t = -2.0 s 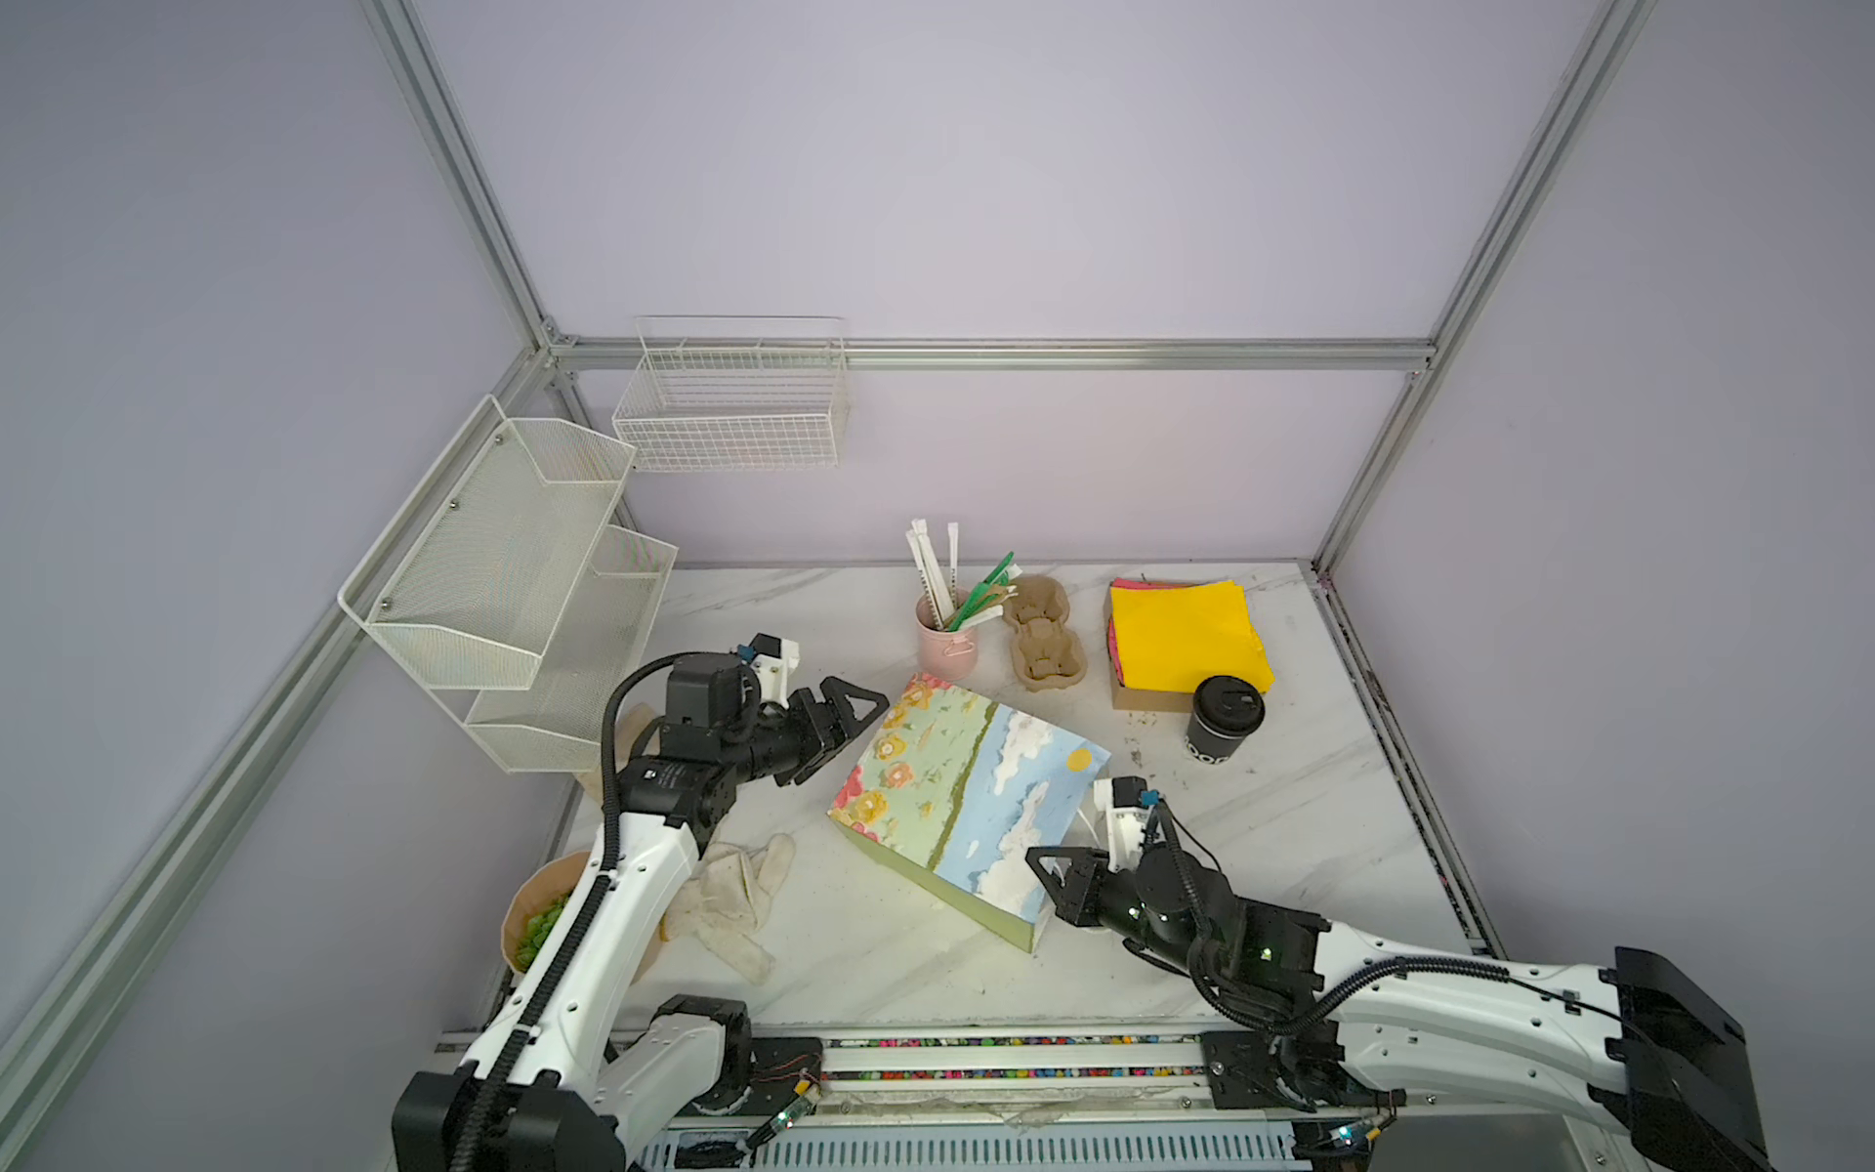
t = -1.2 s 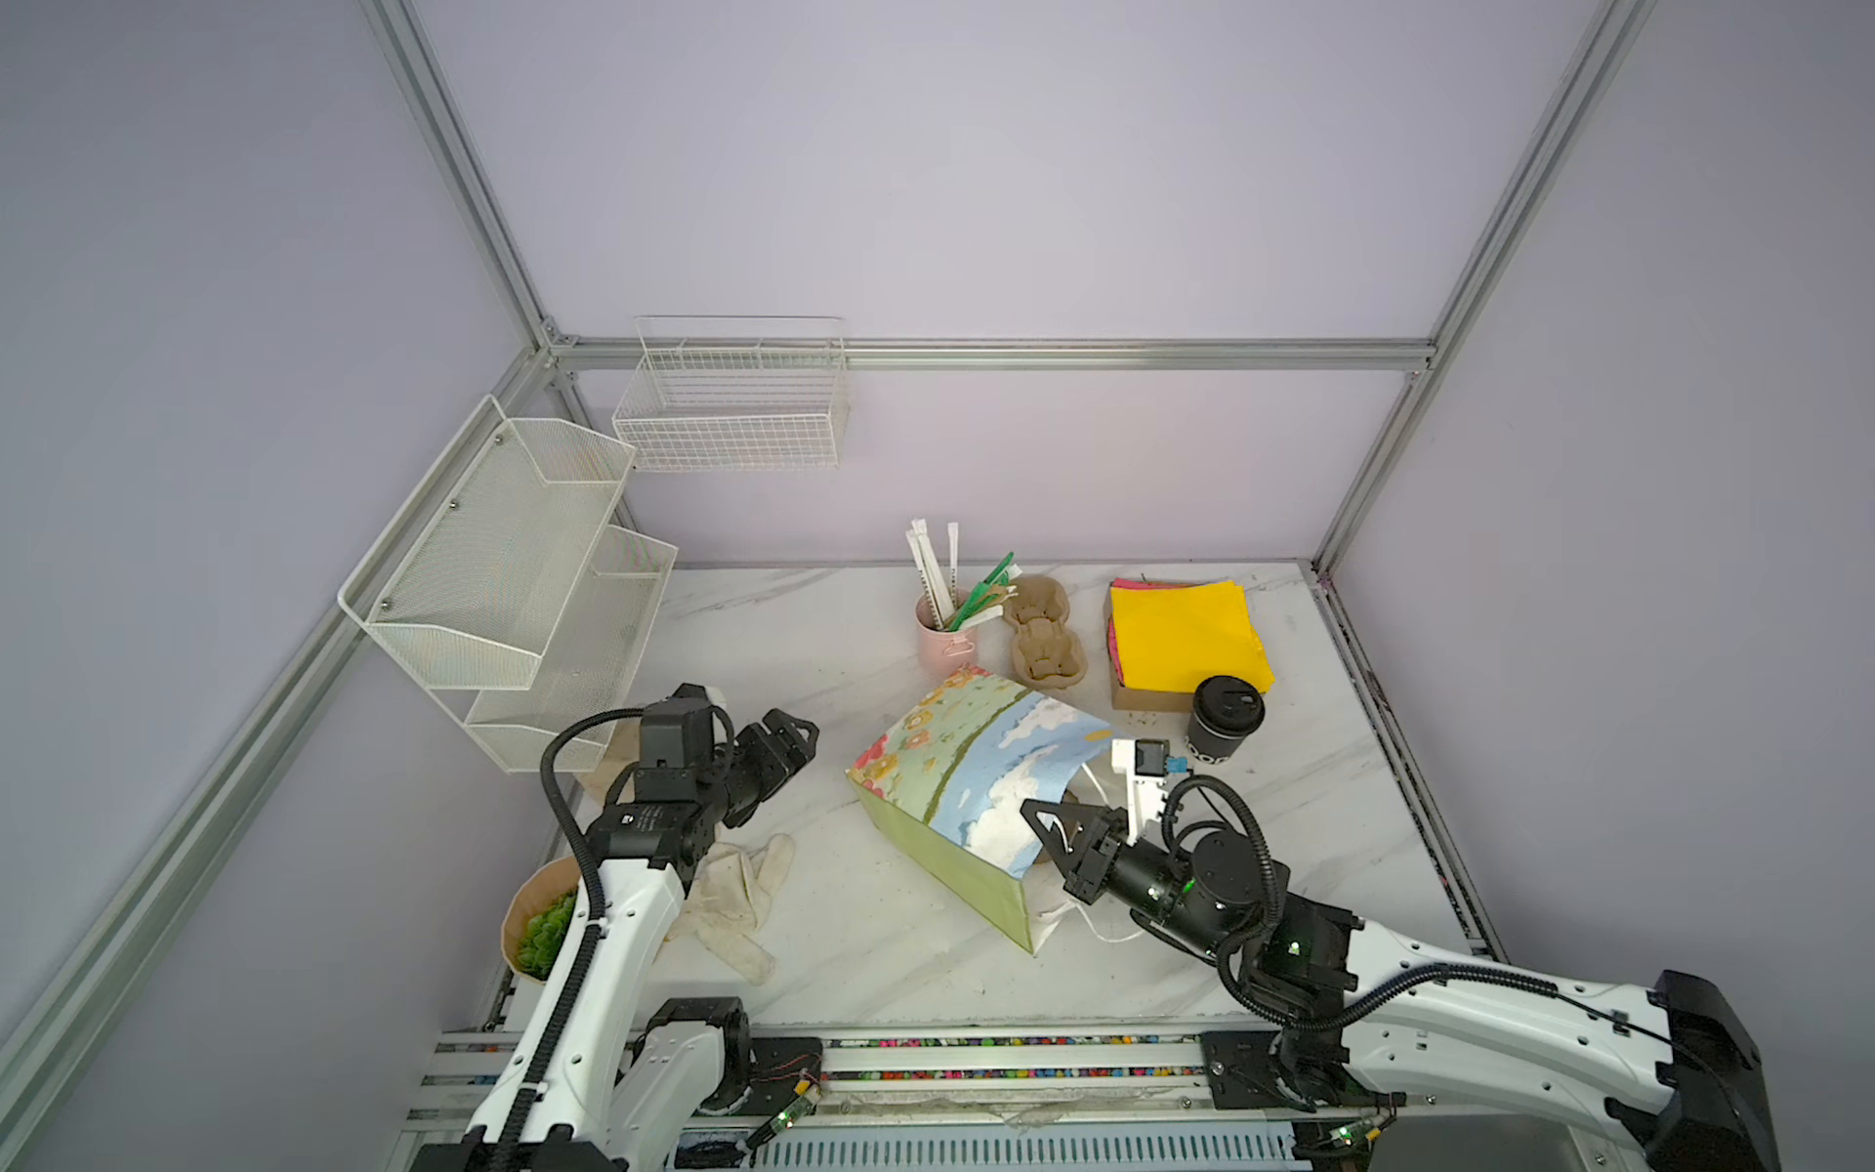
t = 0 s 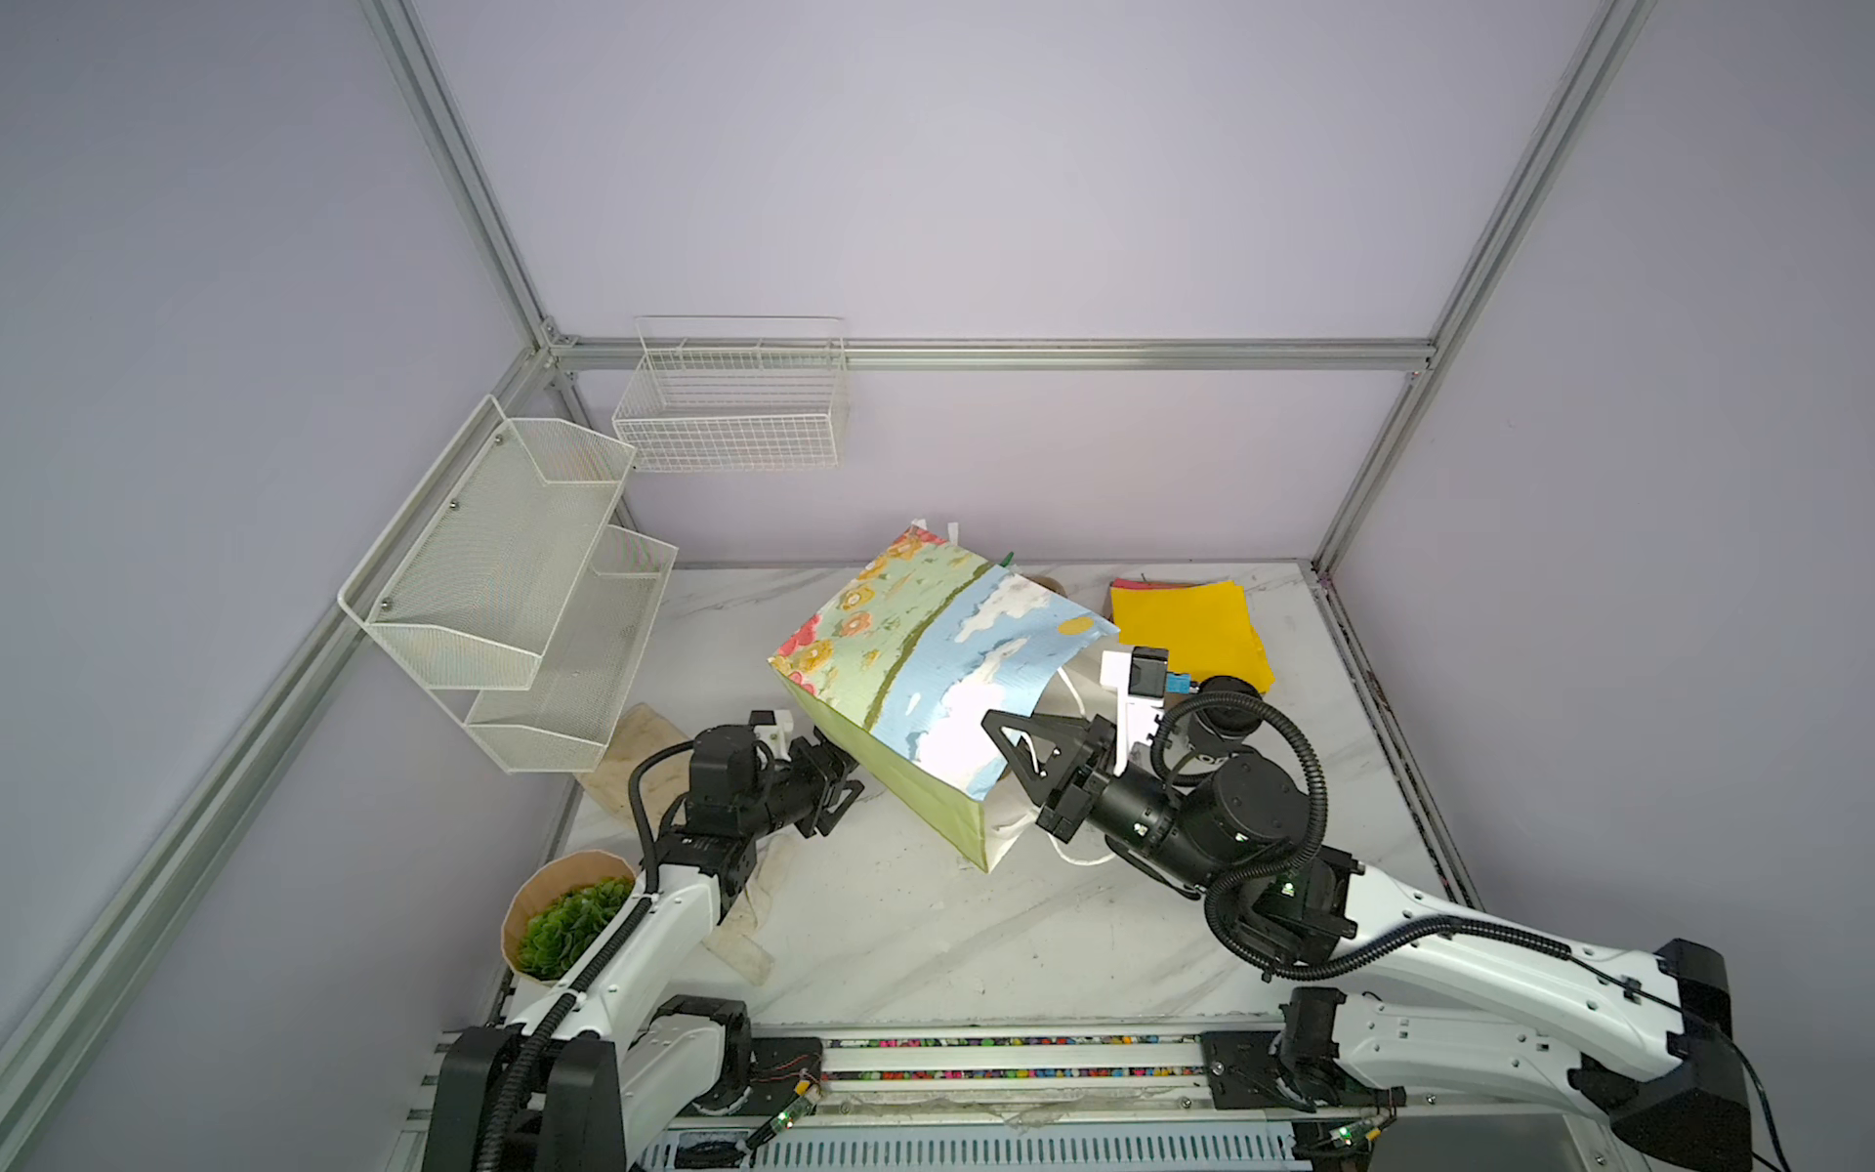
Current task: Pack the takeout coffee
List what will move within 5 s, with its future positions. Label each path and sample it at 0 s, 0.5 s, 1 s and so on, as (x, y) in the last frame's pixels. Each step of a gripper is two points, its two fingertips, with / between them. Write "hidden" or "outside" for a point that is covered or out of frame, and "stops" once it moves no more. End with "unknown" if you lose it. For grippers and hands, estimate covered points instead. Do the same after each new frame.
floral paper bag: (941, 689) (905, 683) (905, 689) (898, 697) (926, 680) (1016, 669) (1081, 691) (1035, 711) (990, 731) (965, 741) (944, 748)
cardboard cup carrier: hidden hidden hidden (989, 832) (1035, 939) (1081, 993) stops
robot's left gripper: (861, 782)/(878, 734) (859, 748)/(870, 703) (844, 715)/(860, 675) (835, 685)/(854, 650) (826, 683)/(852, 653) (810, 713)/(848, 677) (756, 758)/(808, 716) (770, 762)/(821, 720) (788, 769)/(837, 727) stops
robot's right gripper: (985, 719)/(986, 717) (993, 756)/(994, 754) (1020, 768)/(1021, 767) (1001, 776)/(1002, 775) (1044, 753)/(1045, 752) (1065, 690)/(1067, 690) (1023, 696)/(1025, 696) (988, 751)/(991, 749) (994, 776)/(997, 773) (965, 788)/(988, 767) (925, 768)/(980, 723)

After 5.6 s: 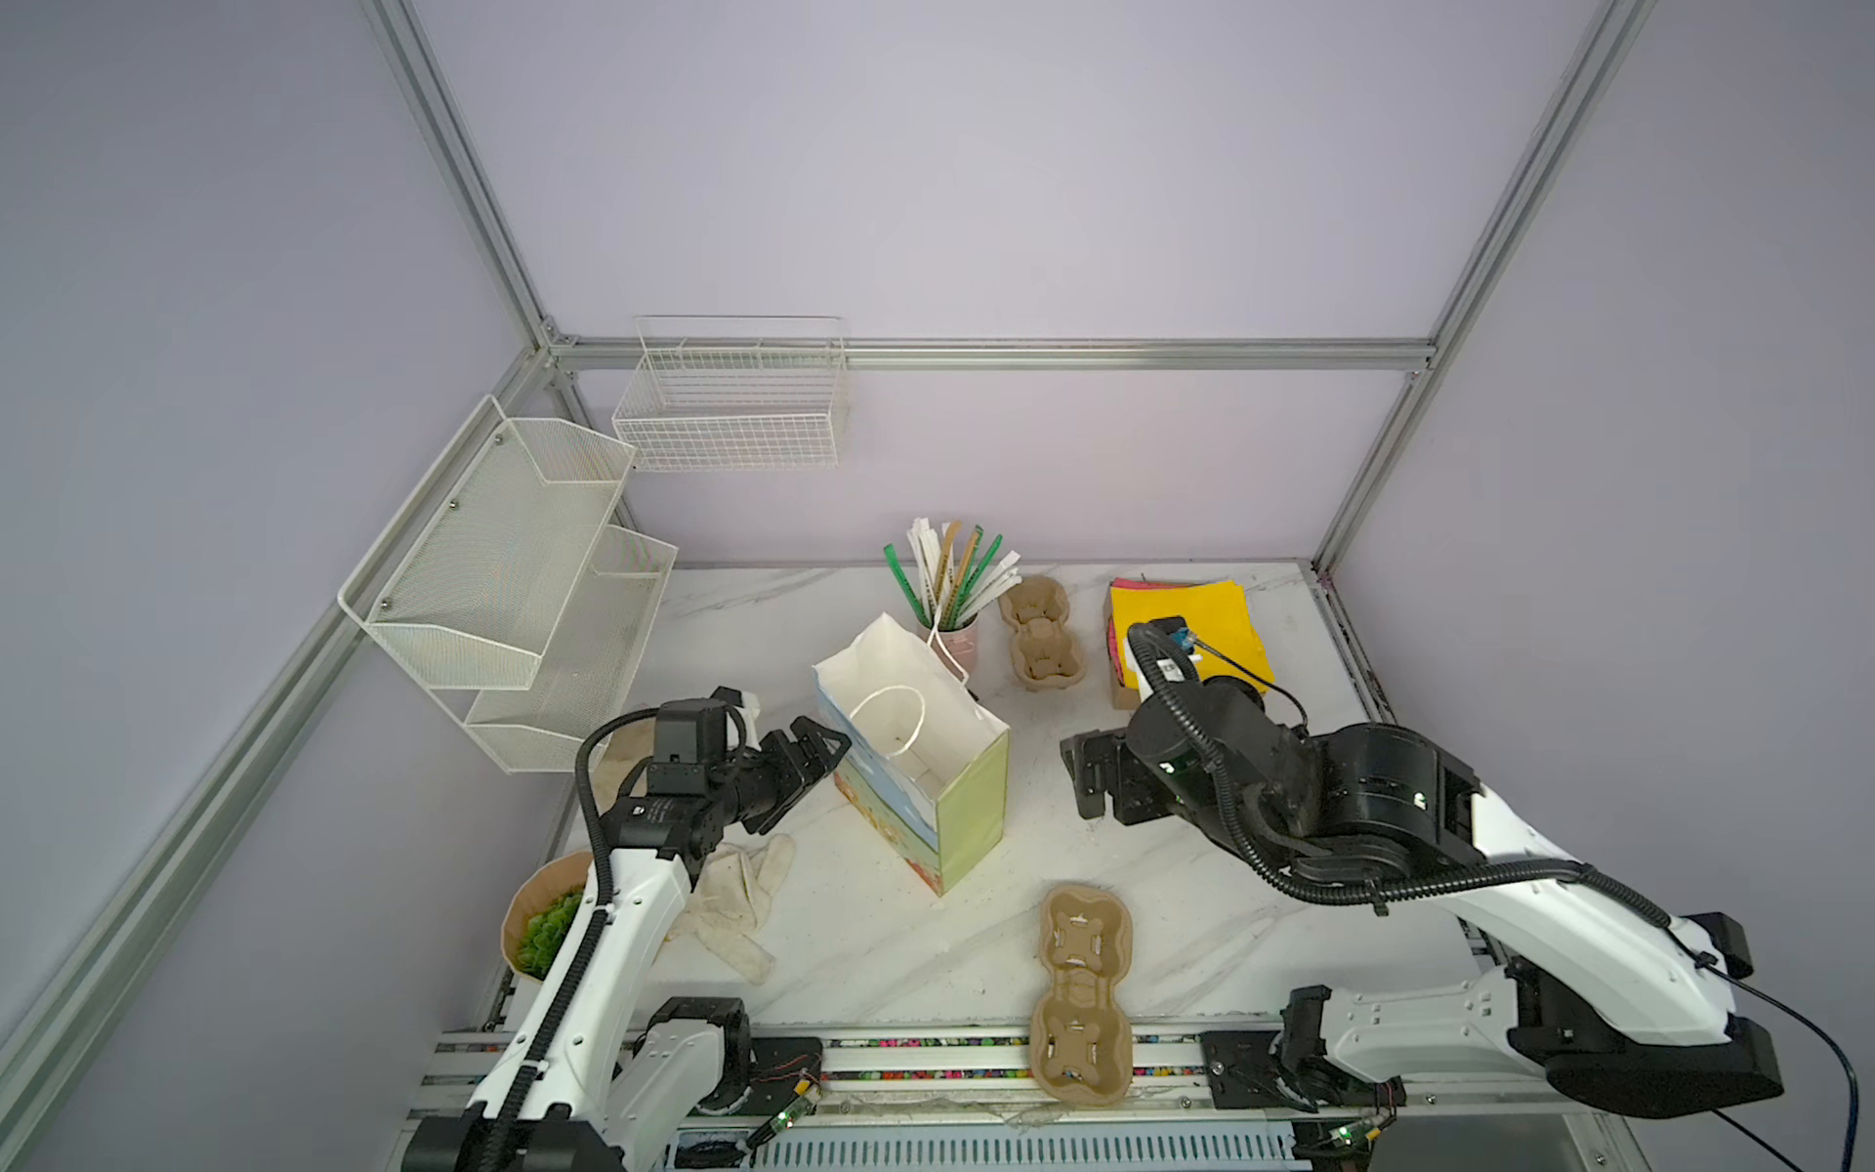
floral paper bag: (920, 756) (920, 756) (917, 756) (915, 755) (922, 752) (934, 750) (961, 747) stops
robot's left gripper: (805, 784)/(848, 741) (805, 792)/(846, 748) (795, 788)/(835, 742) (797, 791)/(835, 743) (801, 791)/(836, 742) (823, 803)/(860, 756) (872, 787)/(913, 746) (874, 781)/(916, 740) (864, 772)/(908, 732) stops
robot's right gripper: (1056, 751)/(1148, 732) (1060, 922)/(1136, 931) (1031, 979)/(1111, 989) (1043, 992)/(1125, 1001) (1037, 986)/(1112, 994) (1051, 965)/(1126, 973) (1097, 909)/(1167, 930) (1068, 960)/(1147, 964) (1068, 972)/(1149, 978) (1063, 987)/(1145, 990) (1063, 993)/(1142, 994)

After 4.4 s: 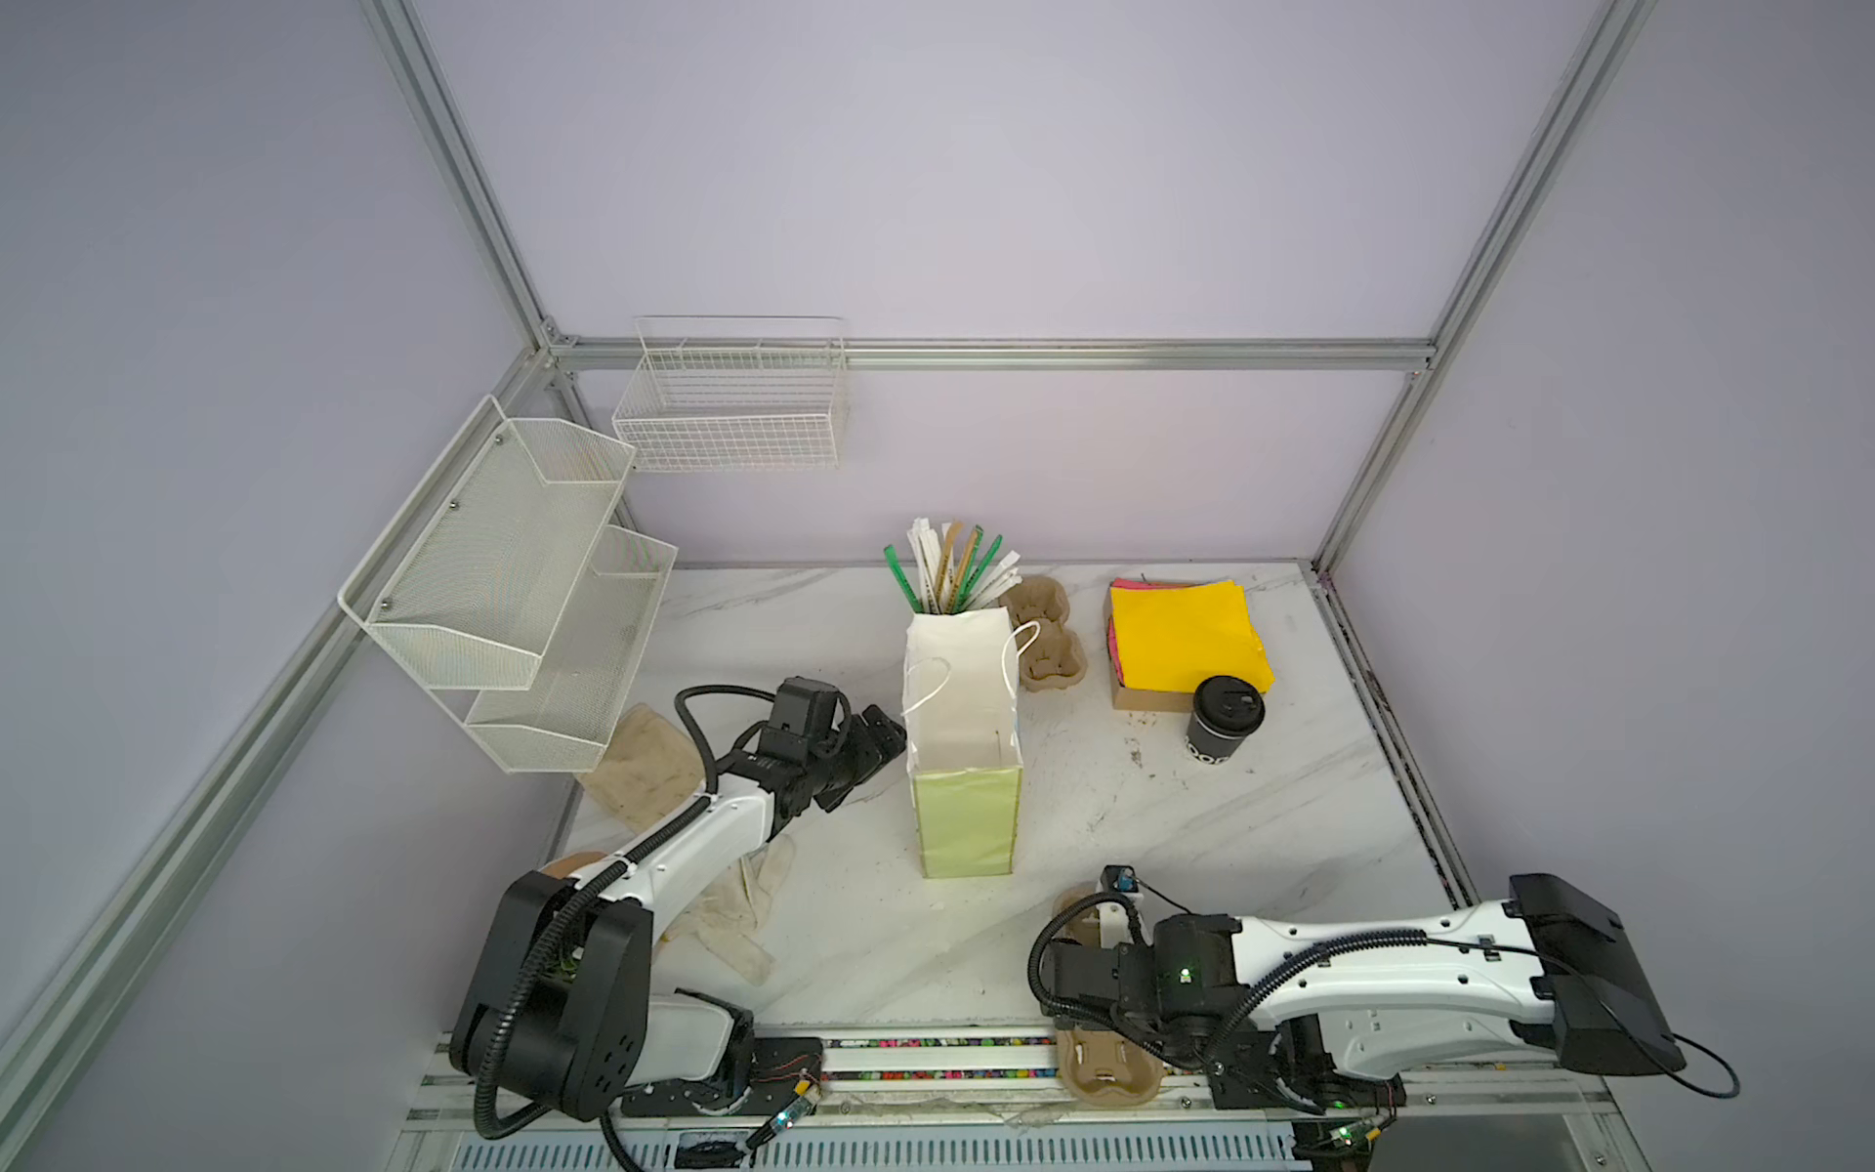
floral paper bag: (961, 747) (961, 747) (961, 747) (961, 747) (976, 748) (1011, 752) (1039, 758) stops
cardboard cup carrier: (1105, 993) (1105, 993) (1102, 993) (1113, 954) (1130, 851) (1143, 747) (1158, 667) (1115, 613) (1140, 587) (1155, 583) (1116, 599)
robot's left gripper: (858, 772)/(904, 733) (856, 772)/(902, 734) (855, 772)/(902, 734) (857, 775)/(903, 736) (889, 792)/(935, 755) (931, 809)/(976, 773) (937, 784)/(984, 748) (912, 688)/(963, 663) (962, 646)/(1014, 656) (991, 669)/(1043, 706) (999, 675)/(1014, 684)
robot's right gripper: (1062, 987)/(1144, 990) (1063, 992)/(1145, 993) (1064, 990)/(1137, 990) (1072, 969)/(1138, 972) (1084, 829)/(1148, 843) (1116, 727)/(1187, 740) (1116, 658)/(1193, 665) (1055, 607)/(1132, 609) (1087, 585)/(1165, 590) (1104, 580)/(1183, 587) (1102, 582)/(1181, 589)

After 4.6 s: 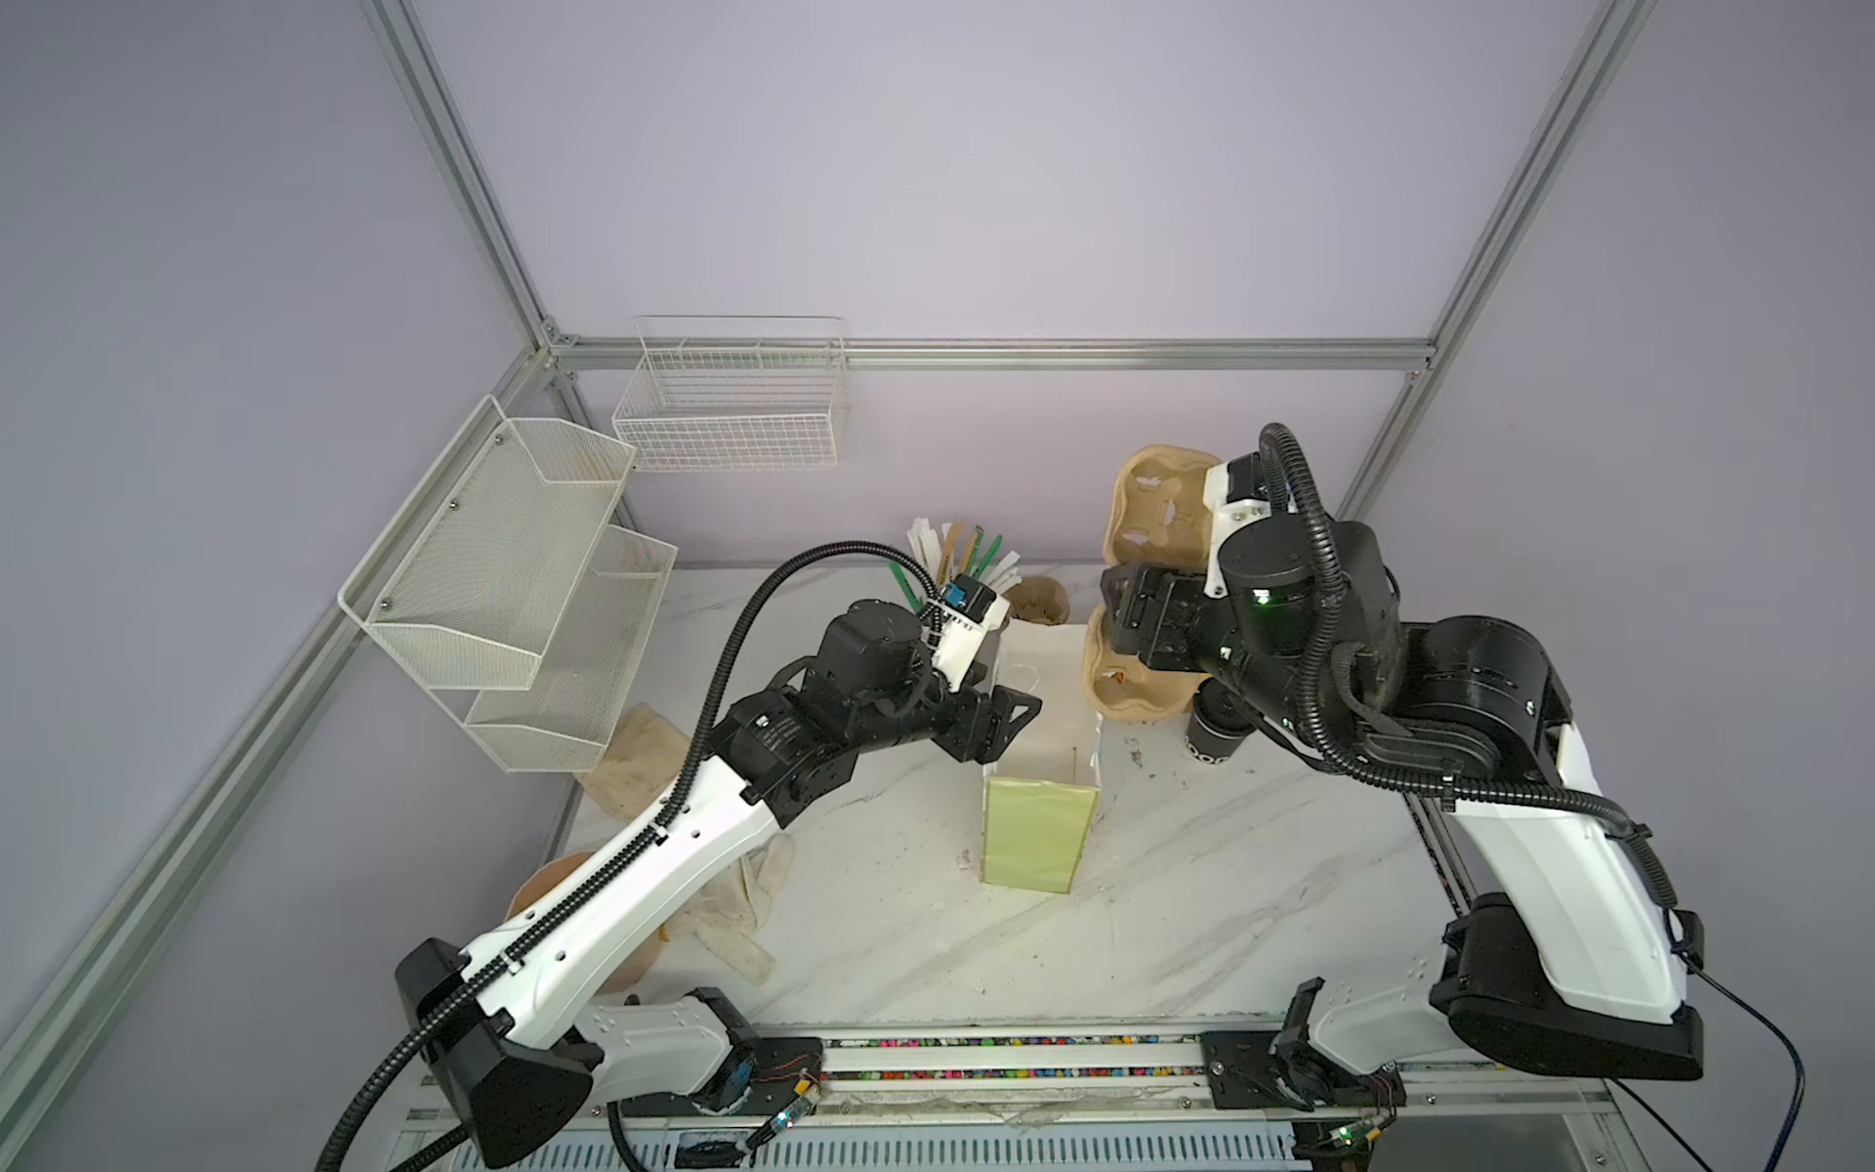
floral paper bag: (1043, 759) (1027, 765) (1013, 771) stops
cardboard cup carrier: (1157, 583) (1105, 603) (1053, 621) (999, 633) (1008, 645) (1011, 650) (1001, 680) (1009, 694) stops
robot's left gripper: (989, 672)/(1038, 705) (1003, 676)/(1008, 679) (978, 674)/(980, 675) (972, 695)/(973, 695) (962, 708)/(964, 708) (945, 719)/(946, 719) (939, 715)/(940, 715) (934, 726)/(935, 726) (932, 734)/(934, 734) (942, 748)/(943, 748) (947, 732)/(948, 732)
robot's right gripper: (1104, 580)/(1183, 587) (1100, 584)/(1178, 590) (1006, 620)/(1077, 623) (961, 630)/(1029, 634) (968, 645)/(1035, 646) (973, 646)/(1040, 648) (957, 681)/(1023, 679) (971, 692)/(1036, 692) (975, 688)/(1039, 697) (984, 681)/(1049, 696) (988, 701)/(1053, 714)

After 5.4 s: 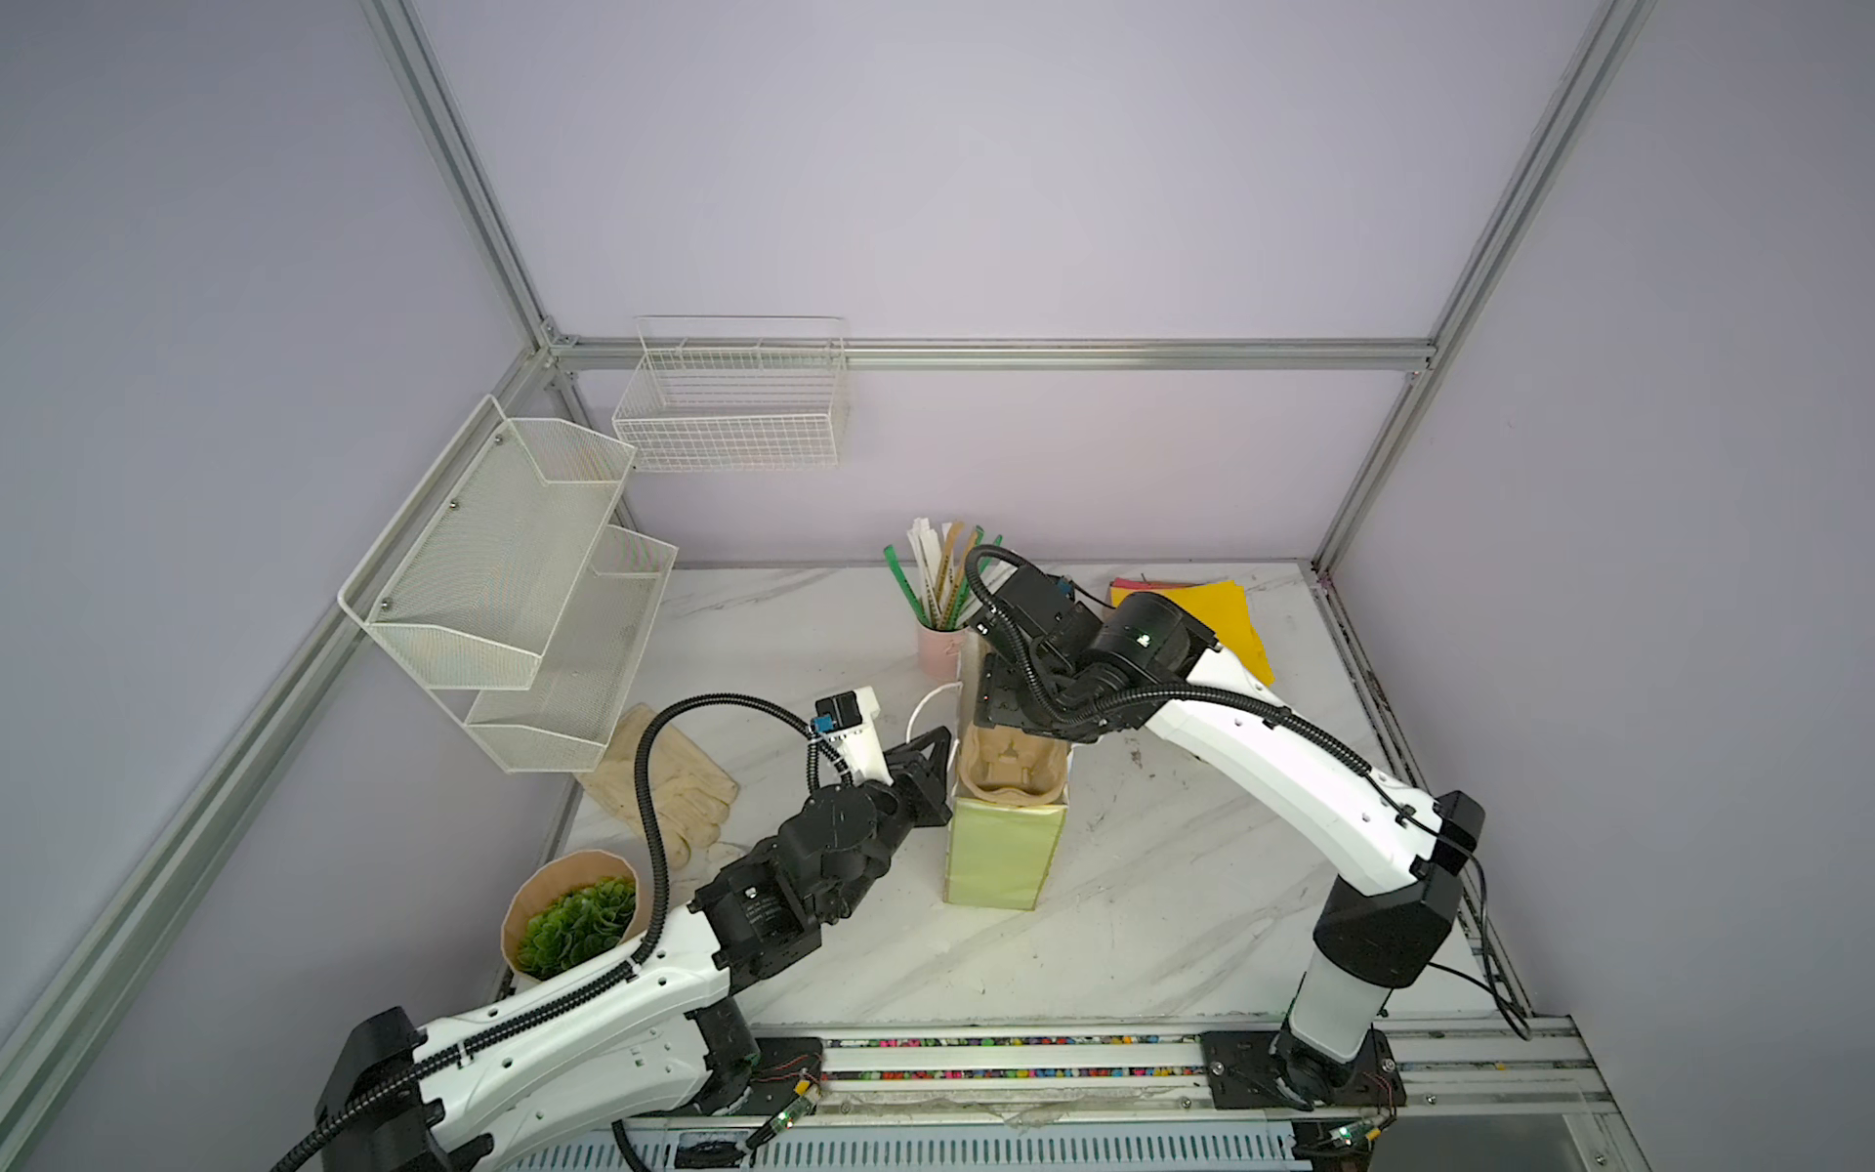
floral paper bag: (1008, 776) (1018, 772) (1024, 771) (1029, 771) (1031, 773) (1031, 774) (1034, 774) (1034, 768) (1026, 762) (1034, 765) (1058, 767)
cardboard cup carrier: (1014, 715) (1020, 715) (1025, 721) (1031, 737) (1031, 752) hidden hidden hidden (1014, 774) (1022, 774) (1055, 774)
robot's right gripper: (986, 701)/(1050, 713) (983, 700)/(1045, 710) (994, 709)/(1057, 714) (995, 730)/(1057, 730) (991, 752)/(1052, 747) (991, 775)/(1049, 766) (999, 798)/(1056, 789) (986, 787)/(1057, 776) (969, 720)/(1047, 707) (971, 692)/(1050, 675) (958, 637)/(1036, 621)

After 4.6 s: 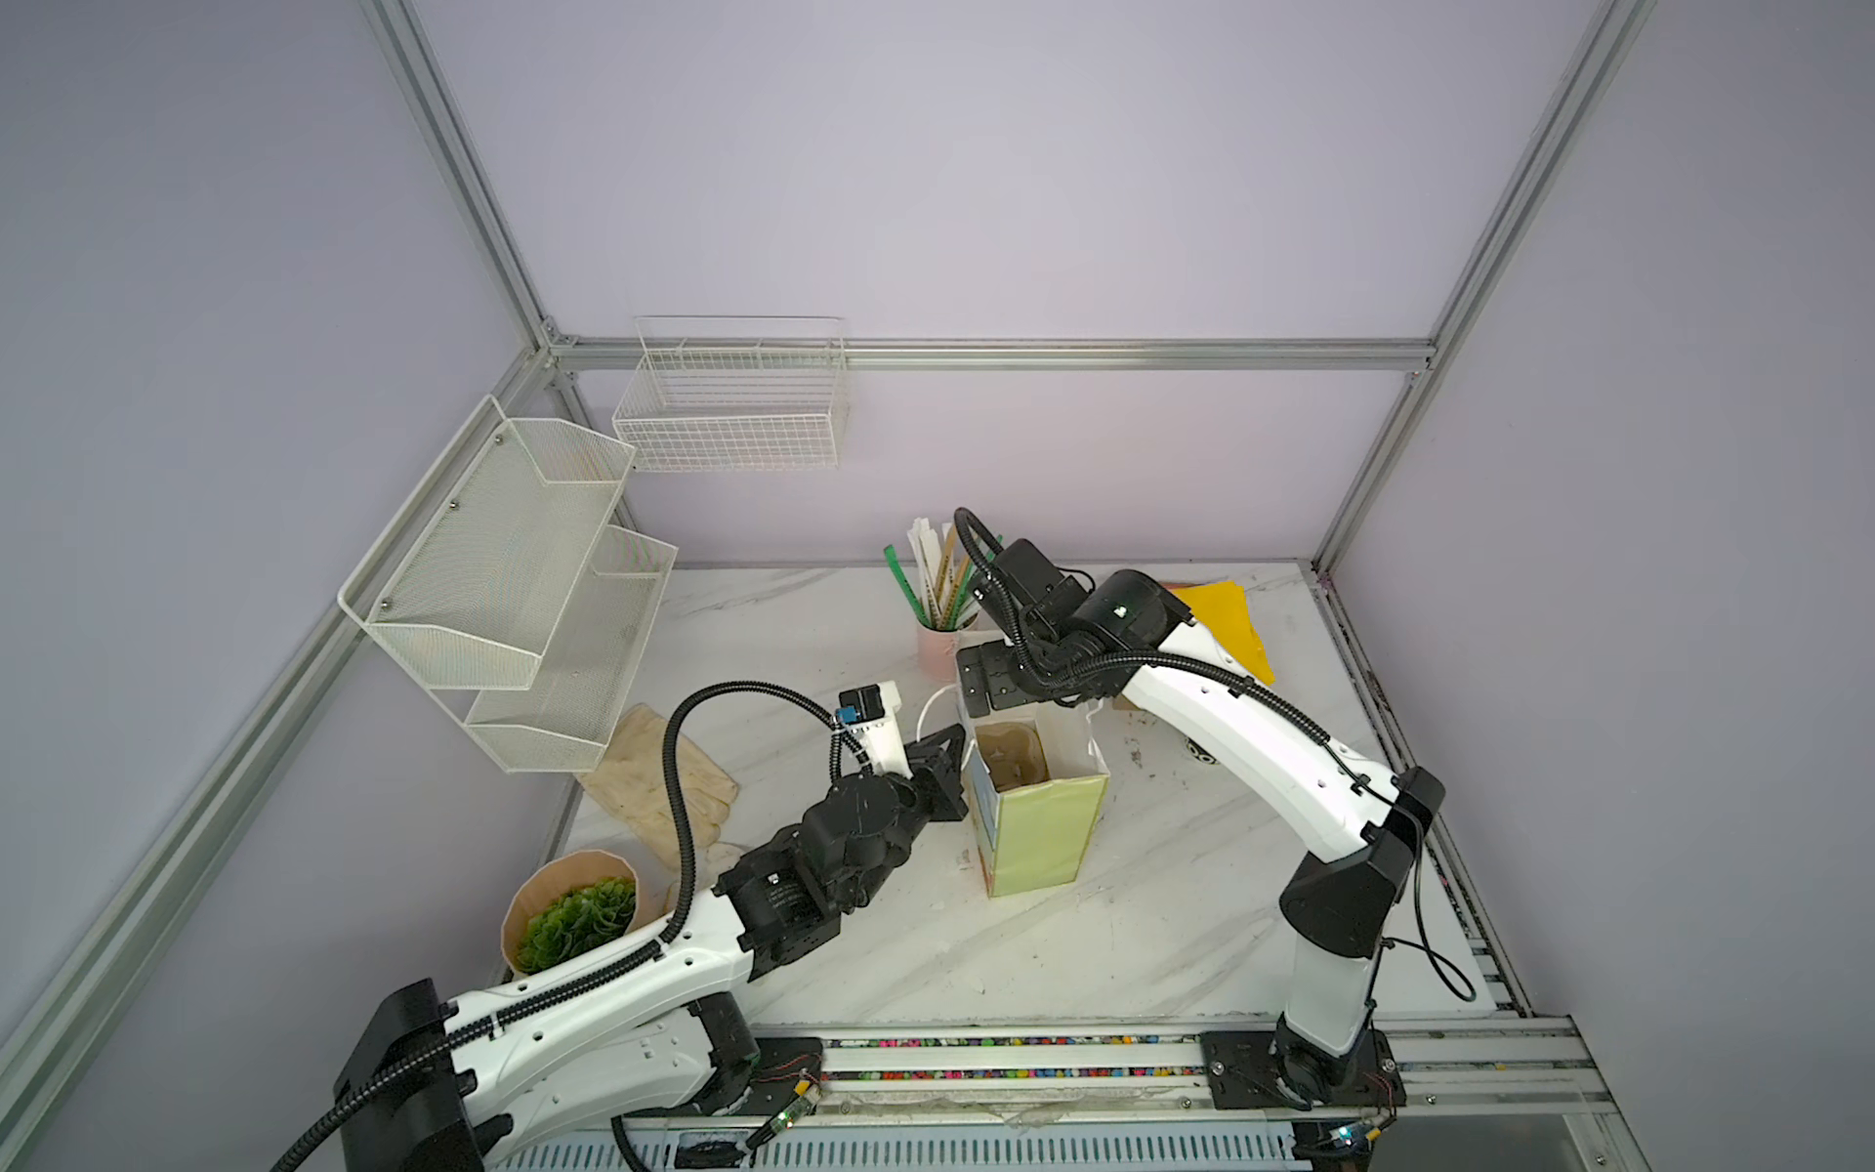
floral paper bag: (1034, 765) (1067, 768) (1090, 769) (1094, 765) (1095, 762) (1096, 758) (1086, 755) (1066, 753) (1073, 742) (1088, 710) (1078, 712)
cardboard cup carrier: (1022, 774) (1066, 774) (1096, 772) (1100, 771) (1103, 771) (1105, 770) (1091, 767) (1062, 765) hidden (1081, 727) (1069, 730)
robot's left gripper: (961, 729)/(963, 729) (962, 730)/(964, 730) (966, 733)/(968, 732) (979, 723)/(981, 722) (982, 722)/(983, 722) (980, 725)/(982, 725) (988, 694)/(990, 694) (1004, 695)/(1005, 695) (1015, 668)/(1017, 668) (1018, 649)/(1020, 649) (1012, 653)/(1028, 653)
robot's right gripper: (970, 689)/(1048, 671) (982, 620)/(1061, 606) (1016, 631)/(1095, 622) (1056, 662)/(1135, 655) (1068, 671)/(1097, 669) (1131, 679)/(1135, 679) (1161, 697)/(1164, 698) (1158, 681)/(1161, 682) (1172, 632)/(1174, 633) (1170, 601)/(1172, 602) (1159, 624)/(1162, 625)

